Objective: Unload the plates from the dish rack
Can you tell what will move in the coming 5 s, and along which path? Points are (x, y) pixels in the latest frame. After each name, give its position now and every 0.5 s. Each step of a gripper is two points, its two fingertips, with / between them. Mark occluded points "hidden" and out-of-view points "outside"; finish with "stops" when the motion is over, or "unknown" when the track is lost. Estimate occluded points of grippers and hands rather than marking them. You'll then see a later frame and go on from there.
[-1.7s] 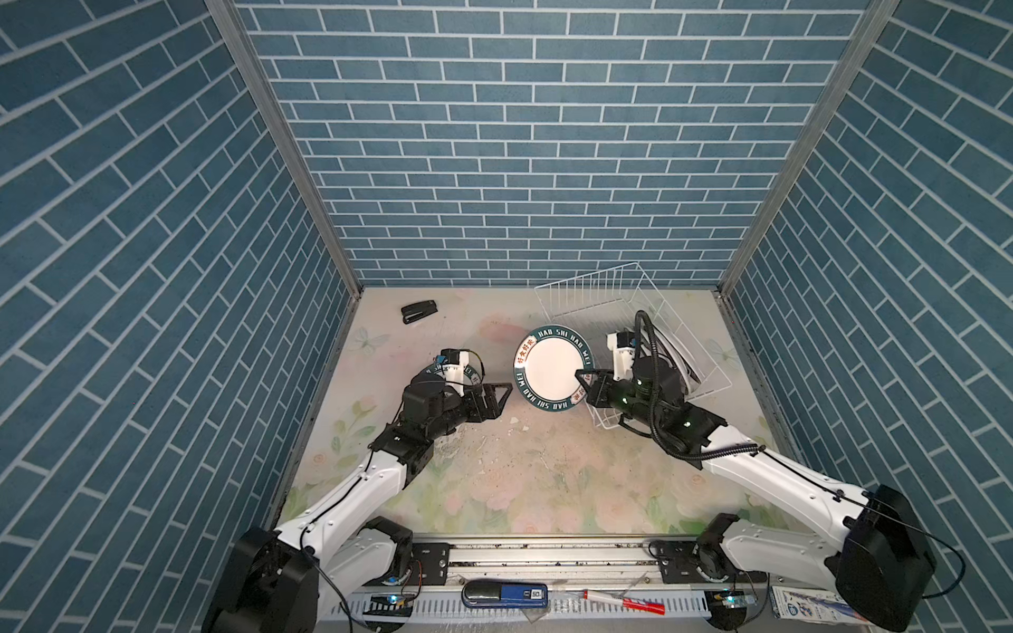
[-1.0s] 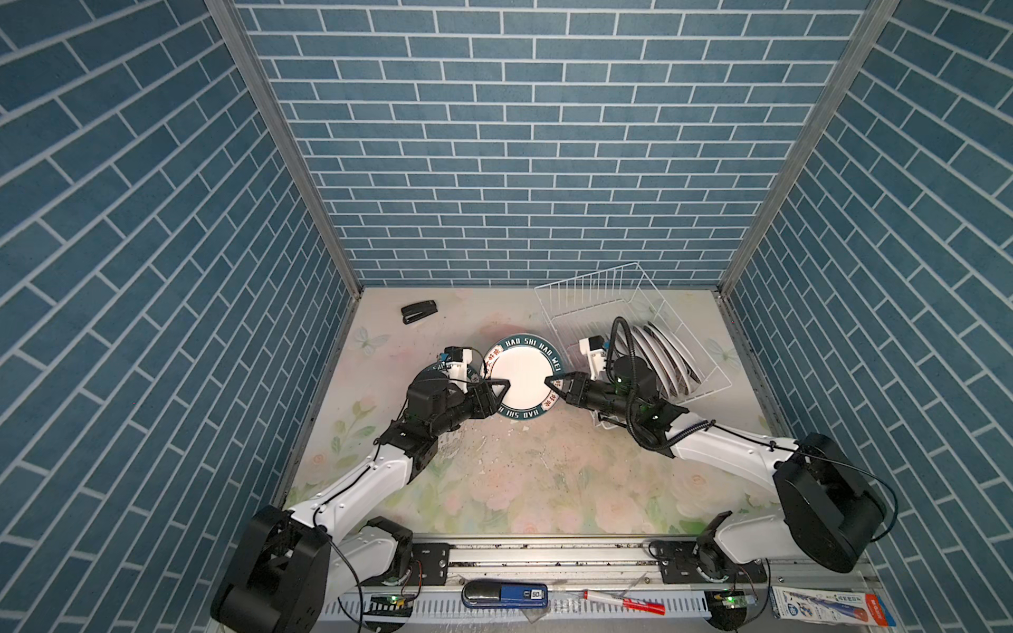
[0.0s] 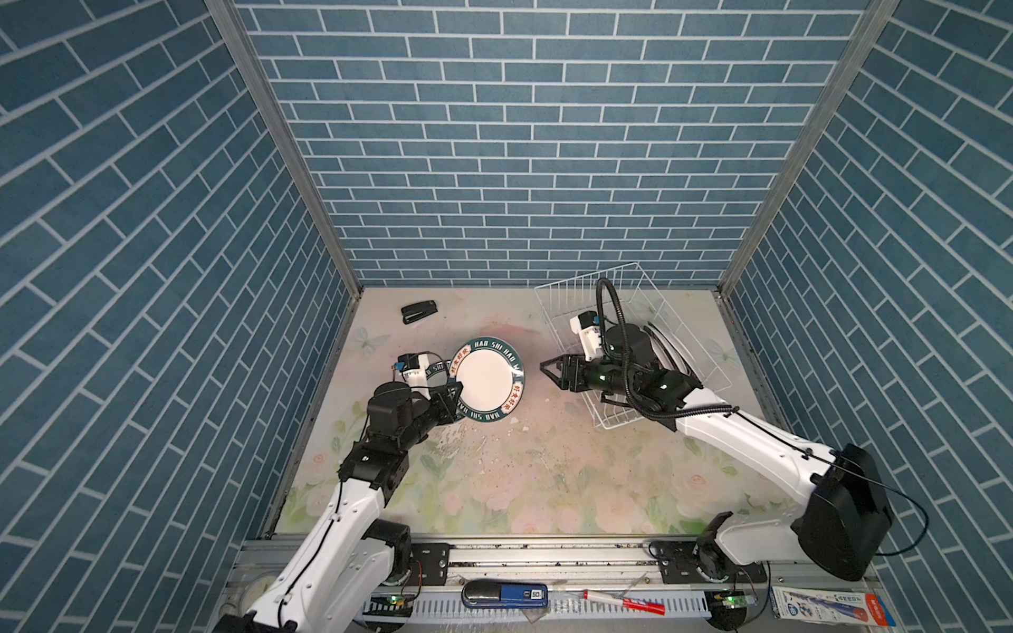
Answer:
green-rimmed white plate: (486, 380) (467, 384) (448, 389) stops
robot's left gripper: (459, 385)/(461, 384) (419, 399)/(420, 398) (418, 399)/(419, 397) (415, 406)/(422, 399) (412, 412)/(426, 399) (415, 413)/(432, 398) (398, 406)/(425, 387) (412, 417)/(440, 397) (434, 416)/(465, 402) (446, 413)/(478, 401) (443, 410)/(477, 401)
robot's right gripper: (541, 367)/(556, 365) (583, 370)/(606, 363) (590, 372)/(613, 364) (586, 375)/(609, 367) (584, 377)/(606, 368) (585, 382)/(607, 373) (597, 378)/(620, 369) (609, 374)/(631, 365) (611, 371)/(632, 362) stops

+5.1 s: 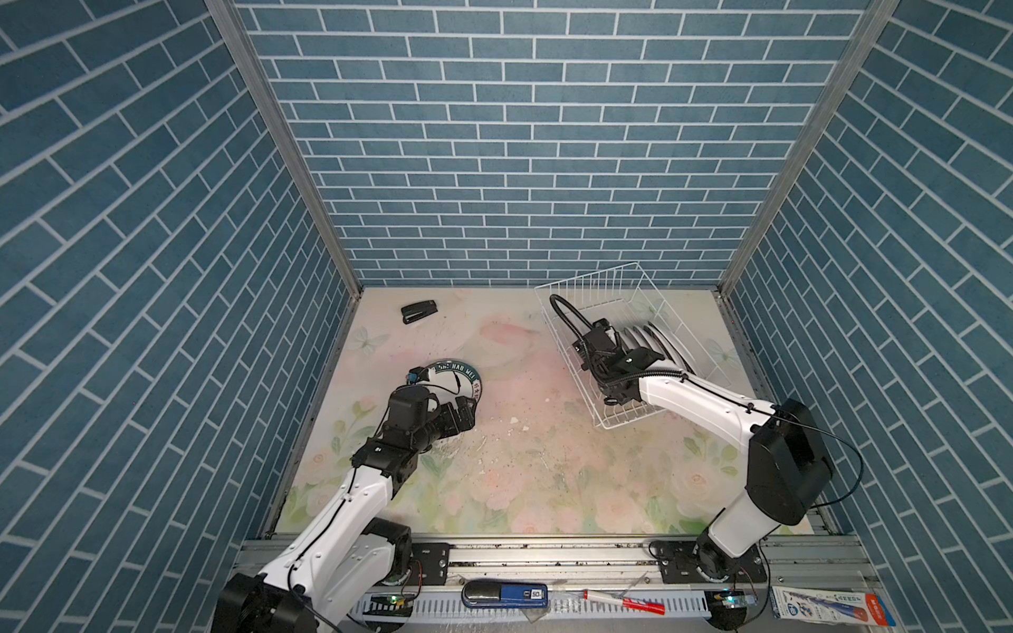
white plate with red characters: (638, 364) (631, 364) (623, 364) (613, 360) (606, 353) (595, 342) (578, 335) (564, 350) (541, 366) (526, 376) (525, 379)
white plate with red characters: (649, 362) (644, 362) (638, 362) (631, 363) (627, 364) (625, 364) hidden hidden hidden hidden hidden
white plate with black motif: (660, 361) (655, 361) (650, 361) (642, 361) (638, 362) (636, 362) (635, 362) hidden hidden hidden hidden
robot's left gripper: (441, 411)/(475, 402) (439, 410)/(474, 401) (442, 409)/(477, 401) (450, 405)/(485, 398) (454, 402)/(488, 396) (455, 401)/(489, 395) (457, 398)/(491, 393) (469, 394)/(499, 392) (479, 389)/(506, 390) (490, 389)/(505, 389) (497, 390)/(501, 390)
robot's right gripper: (620, 366)/(631, 362) (627, 363)/(631, 361) (627, 362)/(630, 361) (618, 358)/(620, 357) (617, 348)/(619, 347) (602, 343)/(605, 342) (607, 334)/(610, 333) (602, 356)/(604, 356) (568, 369)/(569, 369) (554, 377)/(555, 377) (552, 376)/(553, 377)

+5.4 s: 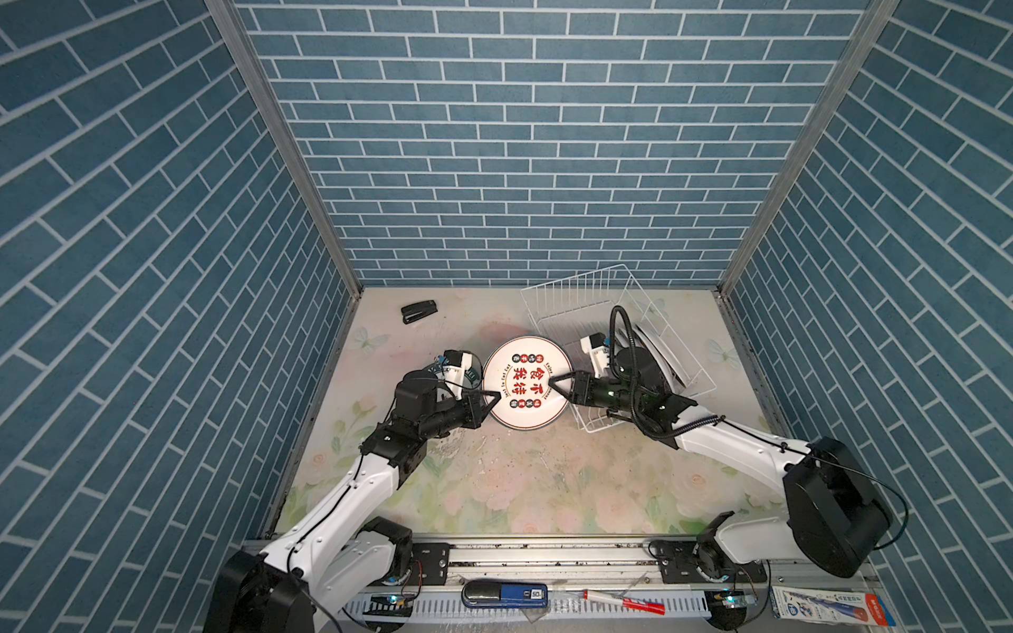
white plate with red characters: (529, 381) (507, 396) (498, 423) (501, 443) stops
robot's left gripper: (497, 395)/(499, 395) (476, 406)/(477, 406) (471, 441)/(473, 441) (478, 455)/(480, 454) (480, 459)/(482, 458) (474, 463)/(480, 461) (467, 466)/(483, 460) (443, 457)/(472, 449) (427, 438)/(466, 427) (418, 434)/(459, 423) (417, 433)/(458, 421)
robot's right gripper: (550, 382)/(558, 383) (580, 386)/(594, 386) (609, 392)/(628, 390) (624, 391)/(647, 389) (627, 394)/(652, 392) (622, 393)/(648, 389) (622, 387)/(649, 383) (619, 371)/(646, 366) (608, 364)/(632, 357) (599, 358)/(623, 349) (599, 359)/(621, 351)

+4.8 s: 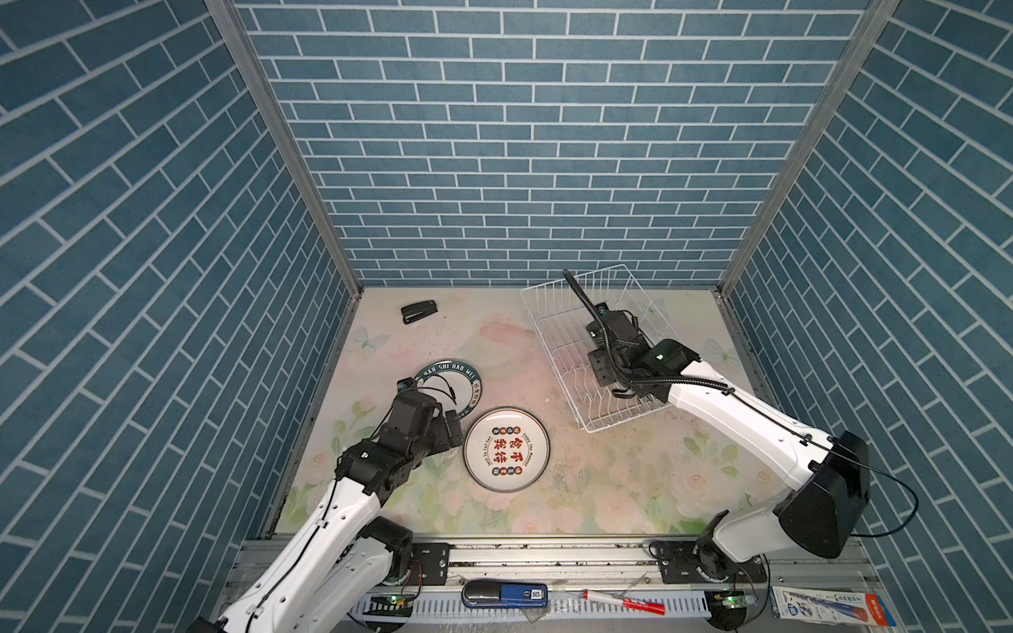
white plate with red characters: hidden hidden hidden (622, 365) (622, 364) (622, 363) (618, 358) (609, 348) (596, 342) (567, 351) (541, 363)
robot's left gripper: (417, 433)/(458, 421) (420, 430)/(460, 419) (423, 426)/(463, 415) (424, 424)/(464, 413) (428, 423)/(467, 412) (429, 422)/(469, 411) (430, 422)/(469, 411) (432, 413)/(471, 403) (442, 408)/(480, 400) (457, 399)/(492, 393) (470, 394)/(501, 391)
robot's right gripper: (598, 359)/(621, 350) (600, 359)/(621, 351) (599, 365)/(619, 357) (606, 366)/(624, 359) (618, 366)/(627, 362) (630, 360)/(632, 359) (627, 357)/(629, 356) (625, 347)/(627, 346) (615, 337)/(617, 336) (589, 342)/(591, 341) (568, 355)/(569, 355)

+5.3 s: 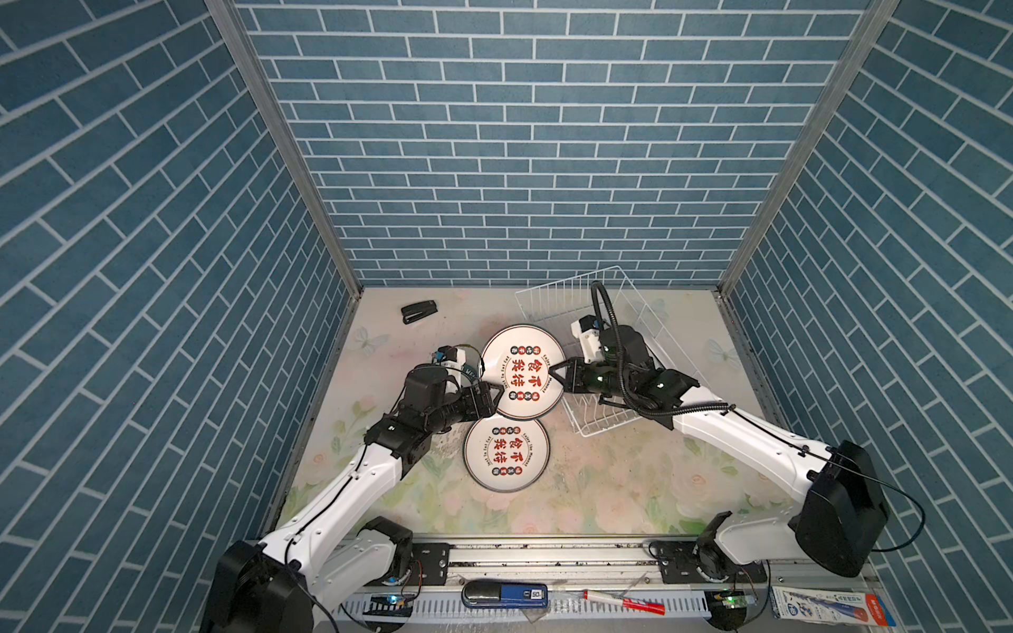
white plate with red characters: (524, 372) (520, 373) (518, 376) (519, 391) (513, 414) (507, 437) (504, 446) (504, 447) (507, 448) stops
robot's left gripper: (475, 392)/(503, 388) (487, 389)/(498, 386) (485, 387)/(489, 386) (480, 395)/(482, 394) (474, 417)/(476, 416) (474, 441)/(475, 440) (471, 450)/(473, 449) (468, 451)/(476, 446) (464, 456)/(480, 449) (465, 454)/(485, 446) (455, 444)/(483, 435)
robot's right gripper: (550, 369)/(552, 370) (544, 376)/(545, 376) (541, 376)/(544, 378) (541, 389)/(554, 391) (564, 379)/(581, 377) (596, 378)/(615, 374) (612, 380)/(633, 375) stops

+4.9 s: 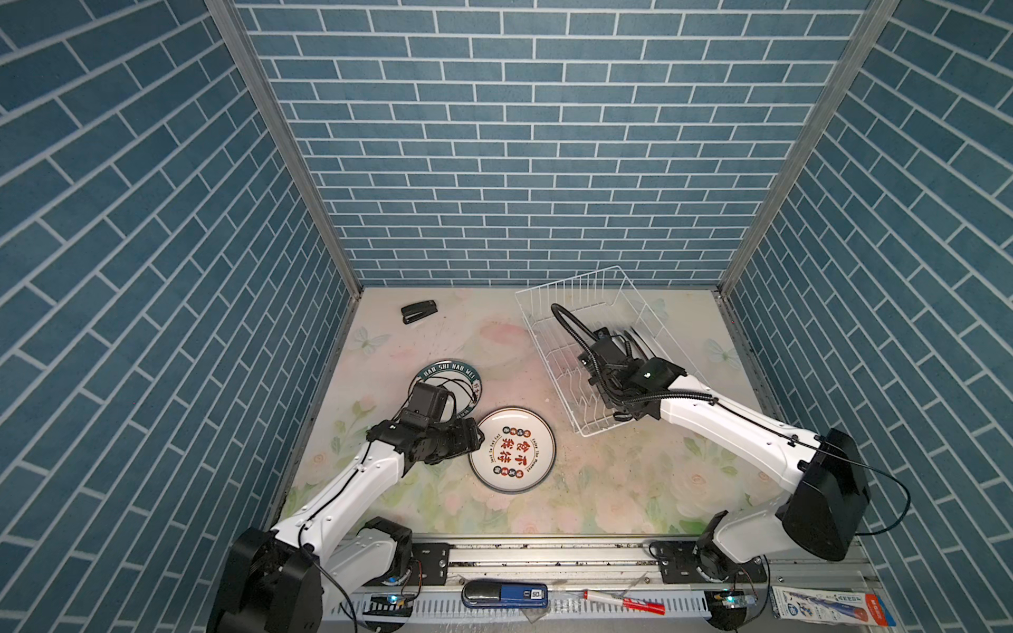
white plate with black motif: (628, 364) (628, 364) (628, 364) (628, 362) (617, 359) (609, 345) (587, 339) (557, 349) (533, 362) (523, 366) (522, 364)
robot's left gripper: (456, 447)/(484, 437) (451, 441)/(480, 432) (449, 439)/(480, 430) (448, 436)/(480, 426) (450, 431)/(482, 420) (455, 422)/(486, 412) (470, 407)/(499, 400) (477, 396)/(505, 392) (481, 392)/(508, 389) (491, 387)/(503, 385) (490, 383)/(495, 381)
robot's right gripper: (613, 380)/(632, 372) (620, 371)/(637, 364) (625, 371)/(636, 366) (637, 366)/(638, 365) (630, 358)/(631, 357) (621, 346)/(623, 345) (610, 340)/(612, 340) (576, 359)/(578, 359) (553, 372)/(555, 372) stops

